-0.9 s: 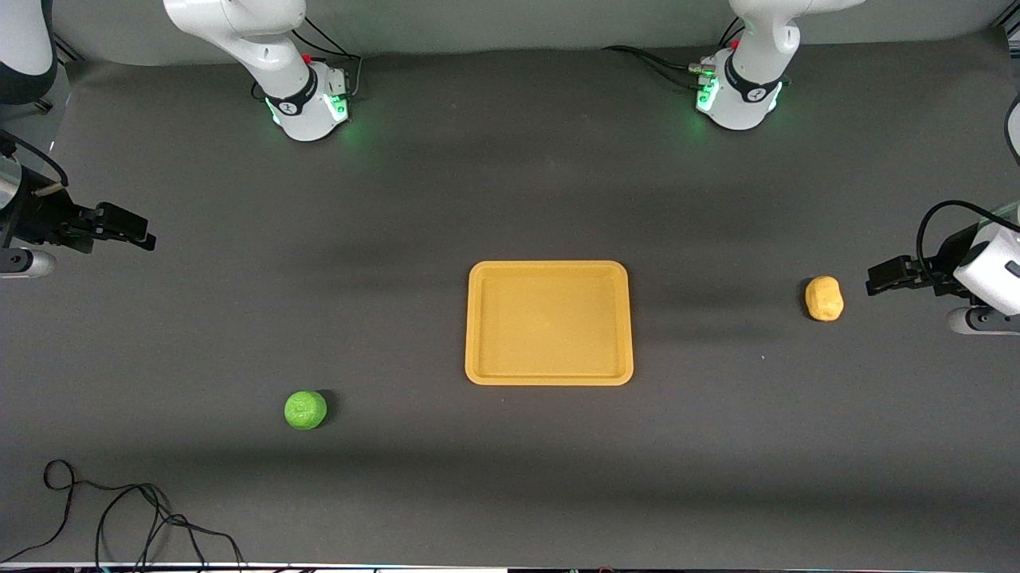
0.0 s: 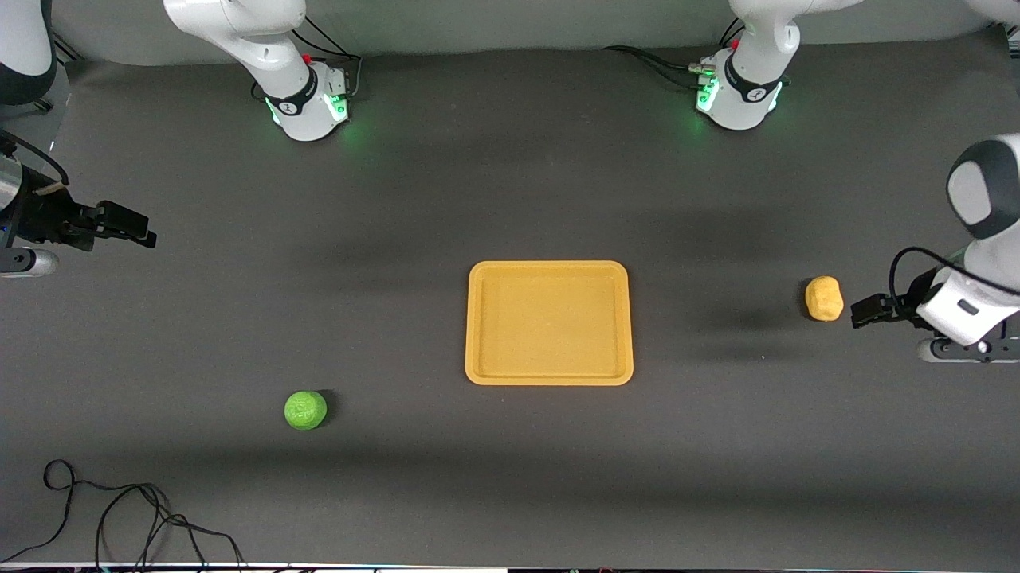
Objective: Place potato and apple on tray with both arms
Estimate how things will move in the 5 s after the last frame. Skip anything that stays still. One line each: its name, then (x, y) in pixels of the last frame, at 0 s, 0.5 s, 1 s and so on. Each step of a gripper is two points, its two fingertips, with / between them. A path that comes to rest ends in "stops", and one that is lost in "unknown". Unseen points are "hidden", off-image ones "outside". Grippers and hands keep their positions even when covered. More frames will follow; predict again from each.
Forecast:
yellow potato: (824, 298) (824, 297) (822, 296) (822, 293) (821, 290) (819, 291) (816, 294) (813, 296) (739, 328) hidden hidden
robot's left gripper: (856, 324)/(912, 323) (837, 335)/(883, 336) (805, 324)/(846, 327) (816, 307)/(832, 309) (820, 296)/(842, 298) (803, 277)/(843, 282) (801, 278)/(841, 287) (800, 276)/(824, 281) (717, 314)/(743, 310) (595, 303)/(621, 299) (589, 304)/(614, 300)
robot's right gripper: (95, 245)/(152, 242) (89, 247)/(148, 242) (91, 248)/(150, 243) (94, 249)/(153, 244) (145, 250)/(204, 244) (144, 299)/(205, 293) (162, 376)/(222, 371) (224, 414)/(275, 409) (274, 415)/(317, 412) (290, 417)/(328, 414) (286, 419)/(319, 417)

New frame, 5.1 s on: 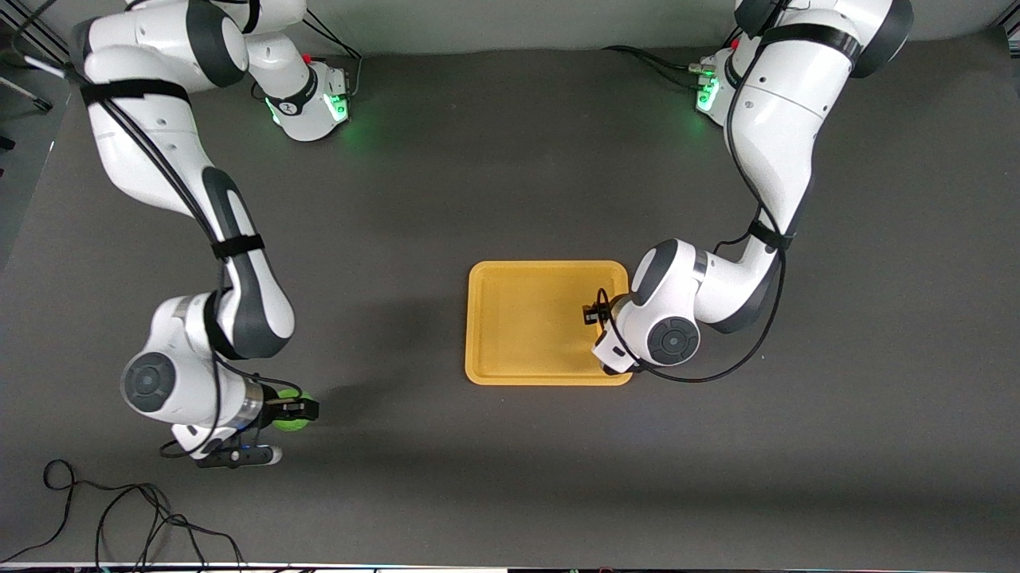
green apple: (290, 409) (236, 365) (268, 319) (396, 281) (541, 259) (549, 290) (547, 320) stops
robot's left gripper: (594, 306)/(619, 302) (592, 309)/(628, 304) (618, 321)/(663, 313) (855, 285)/(917, 279) (887, 273)/(954, 272) (868, 280)/(931, 281) (870, 288)/(934, 289) (865, 288)/(928, 289) stops
robot's right gripper: (277, 417)/(312, 415) (225, 377)/(265, 373) (249, 330)/(292, 325) (375, 288)/(417, 290) (520, 264)/(559, 269) (533, 307)/(567, 312) (531, 323)/(564, 327) (528, 323)/(569, 329) (509, 290)/(559, 299) (380, 258)/(440, 267) (178, 248)/(240, 250)

